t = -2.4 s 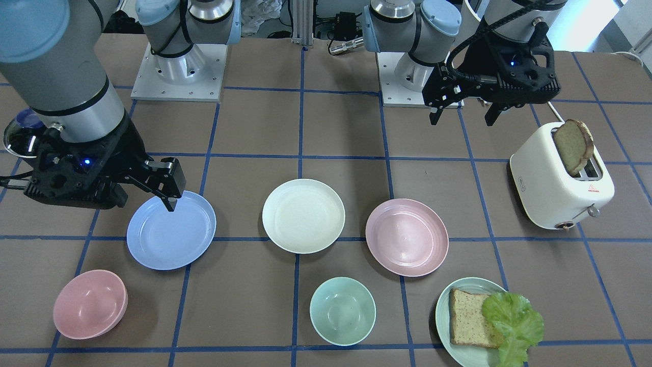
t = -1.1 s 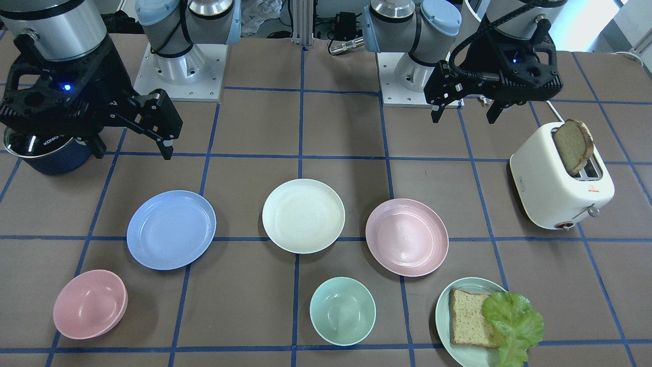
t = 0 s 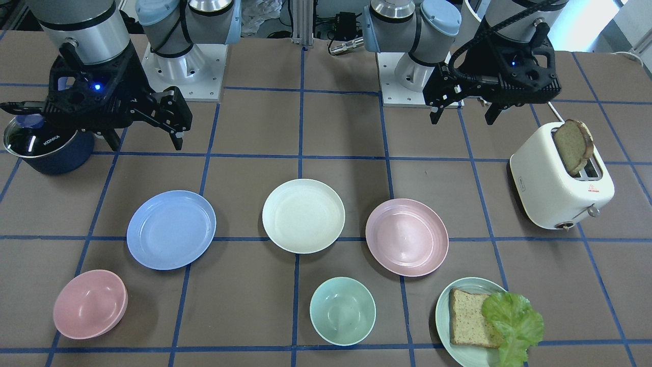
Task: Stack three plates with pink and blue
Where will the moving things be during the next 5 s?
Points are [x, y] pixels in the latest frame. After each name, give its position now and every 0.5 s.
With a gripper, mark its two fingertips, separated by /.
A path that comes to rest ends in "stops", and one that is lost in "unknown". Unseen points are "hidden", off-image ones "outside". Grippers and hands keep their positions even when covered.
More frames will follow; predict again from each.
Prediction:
pink plate: [406, 236] [406, 236] [406, 236] [406, 236] [406, 236] [406, 236] [406, 236] [405, 234] [400, 226] [393, 218] [355, 200]
robot's left gripper: [485, 121]/[435, 121] [480, 125]/[430, 125] [465, 147]/[419, 153] [443, 178]/[402, 189] [421, 208]/[384, 219] [403, 227]/[369, 238] [384, 235]/[355, 242] [373, 243]/[362, 245] [371, 241]/[369, 241] [360, 218]/[358, 218] [317, 201]/[315, 201]
robot's right gripper: [179, 146]/[122, 147] [180, 143]/[123, 144] [180, 138]/[123, 140] [181, 136]/[125, 138] [177, 136]/[119, 138] [174, 134]/[115, 138] [155, 134]/[98, 138] [105, 161]/[54, 166] [104, 199]/[59, 203] [130, 217]/[92, 221] [140, 226]/[103, 230]

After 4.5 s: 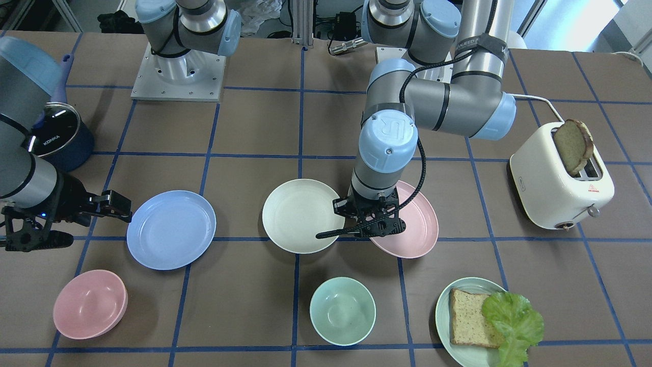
pink plate: [396, 219] [358, 202] [336, 201] [315, 202] [303, 204] [303, 208] stops
robot's left gripper: [362, 220]/[360, 220] [321, 202]/[319, 202] [280, 197]/[278, 197] [263, 201]/[261, 201] [263, 200]/[261, 200] [265, 201]/[263, 202] [278, 201]/[251, 202] [321, 190]/[275, 197] [403, 154]/[351, 164] [461, 115]/[411, 122] [487, 127]/[437, 133]
robot's right gripper: [128, 216]/[90, 220] [140, 226]/[103, 230] [142, 240]/[106, 244] [139, 240]/[107, 245] [132, 237]/[101, 242] [138, 232]/[111, 237] [138, 232]/[117, 235] [138, 232]/[119, 235] [138, 232]/[120, 235] stops

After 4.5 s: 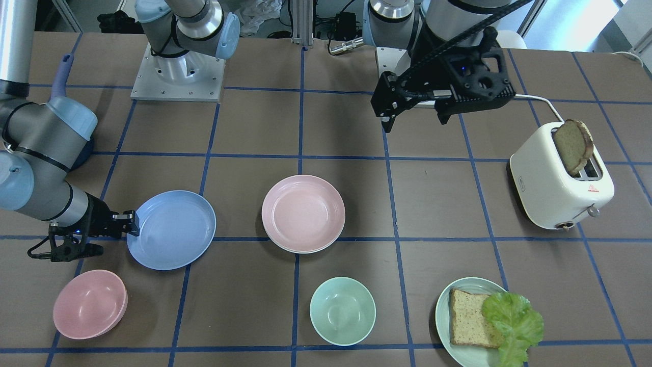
blue plate: [171, 229] [170, 230] [169, 231] [168, 231] [163, 224] [181, 221] [221, 221] [260, 222] [277, 222] [294, 222] [303, 221]
robot's left gripper: [456, 116]/[406, 123] [486, 127]/[437, 132] [489, 125]/[440, 130] [490, 124]/[440, 129] [487, 124]/[438, 128] [486, 125]/[437, 130] [487, 125]/[437, 130] stops
robot's right gripper: [138, 232]/[122, 234] [137, 232]/[124, 234] [132, 232]/[126, 233] [127, 232]/[125, 233] [119, 224]/[117, 224] [121, 221]/[120, 221] [172, 216]/[171, 216] [213, 214]/[212, 214] [244, 214]/[242, 214] [257, 216]/[256, 216] [265, 213]/[263, 212]

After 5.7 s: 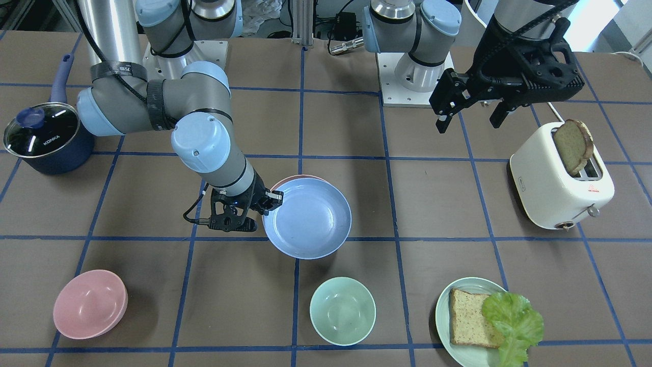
robot's right gripper: [266, 209]/[265, 209] [264, 202]/[263, 202] [265, 201]/[264, 201] [264, 203]/[263, 203] [265, 210]/[263, 210] [265, 211]/[263, 211] [265, 207]/[263, 207] [265, 206]/[263, 206] [274, 205]/[248, 204] [262, 205]/[221, 205] [225, 198]/[175, 198]

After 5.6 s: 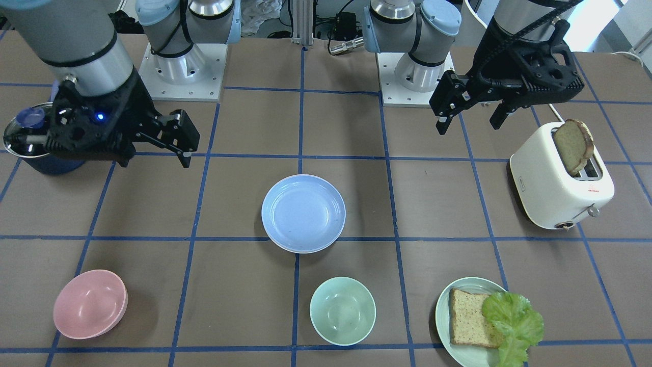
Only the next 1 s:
robot's right gripper: [178, 143]/[120, 142] [175, 116]/[117, 116] [185, 107]/[131, 109]

